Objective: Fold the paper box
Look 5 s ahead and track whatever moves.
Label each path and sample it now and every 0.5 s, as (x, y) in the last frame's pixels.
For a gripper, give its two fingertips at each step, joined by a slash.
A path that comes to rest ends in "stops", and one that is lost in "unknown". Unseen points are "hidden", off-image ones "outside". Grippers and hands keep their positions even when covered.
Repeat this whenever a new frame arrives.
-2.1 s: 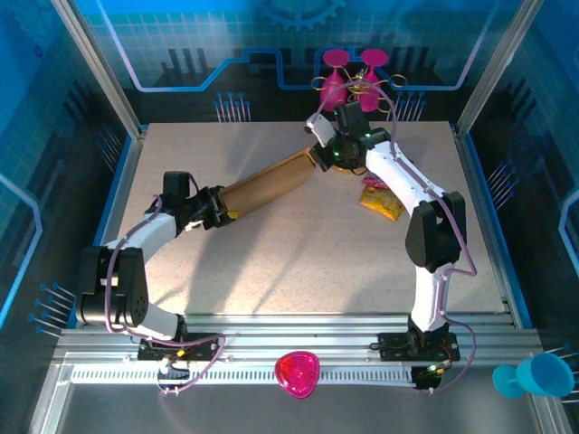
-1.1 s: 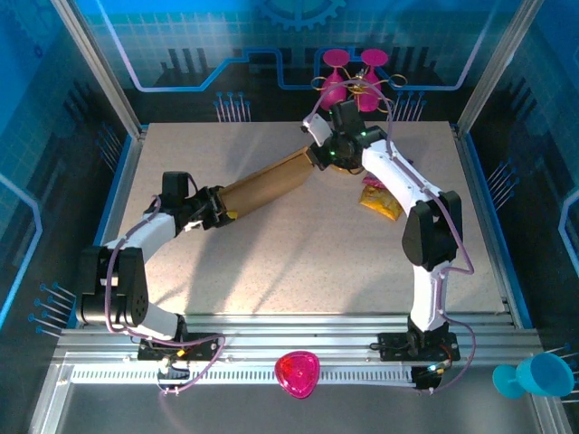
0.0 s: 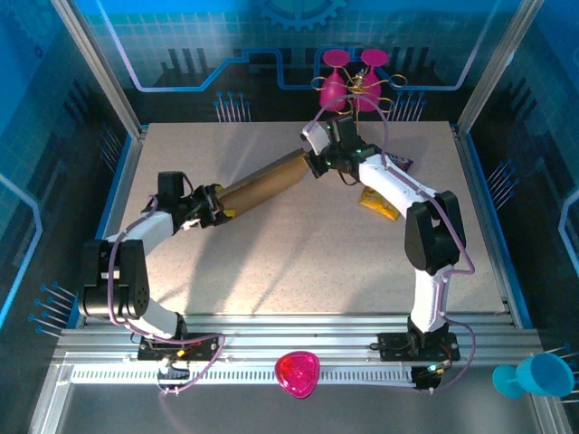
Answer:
robot's right gripper: (306, 159)/(307, 159) (306, 159)/(307, 159) (306, 170)/(314, 165) (311, 140)/(326, 133) (308, 155)/(318, 144) (296, 151)/(303, 141) (299, 145)/(299, 144) (302, 149)/(302, 149) (307, 158)/(307, 158) stops

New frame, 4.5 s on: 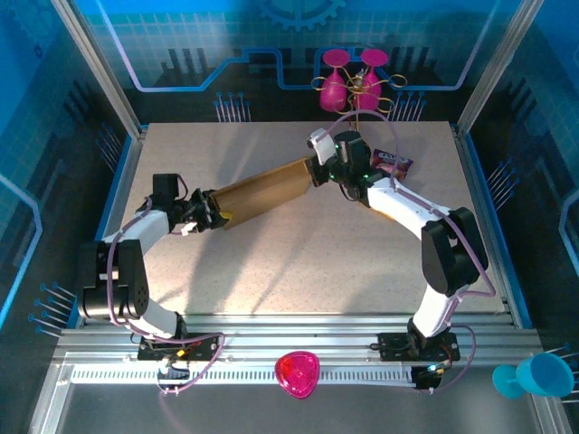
robot's left gripper: (232, 214)/(227, 202) (231, 213)/(224, 195) (222, 208)/(213, 186) (211, 209)/(204, 182) (211, 211)/(210, 190) (214, 212)/(213, 193) (215, 207)/(215, 196) (216, 203)/(215, 194) stops

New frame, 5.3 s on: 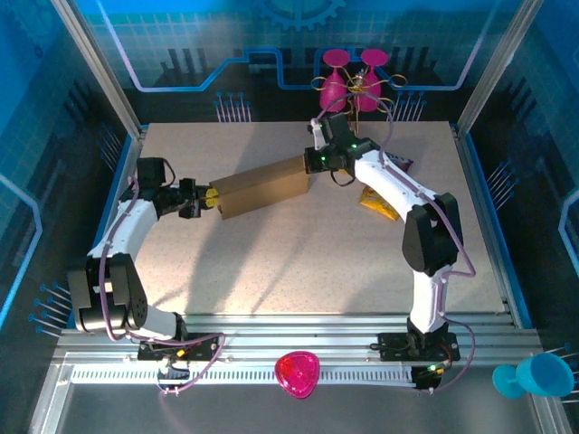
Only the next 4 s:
brown cardboard box: (260, 186) (263, 195) (266, 204) (269, 211) (270, 211) (278, 213) (290, 218) stops
robot's left gripper: (217, 199)/(217, 196) (223, 260)/(227, 240) (208, 230)/(217, 213) (217, 227)/(227, 213) (221, 233)/(230, 220) (234, 229)/(239, 220) (239, 237)/(251, 218) (191, 212)/(210, 186) (155, 250)/(186, 236)
robot's right gripper: (308, 162)/(308, 162) (320, 208)/(330, 209) (313, 213)/(329, 219) (305, 215)/(320, 220) (305, 216)/(318, 221) (317, 216)/(328, 221) (330, 227)/(346, 233) (389, 191)/(425, 200) (393, 235)/(426, 233)

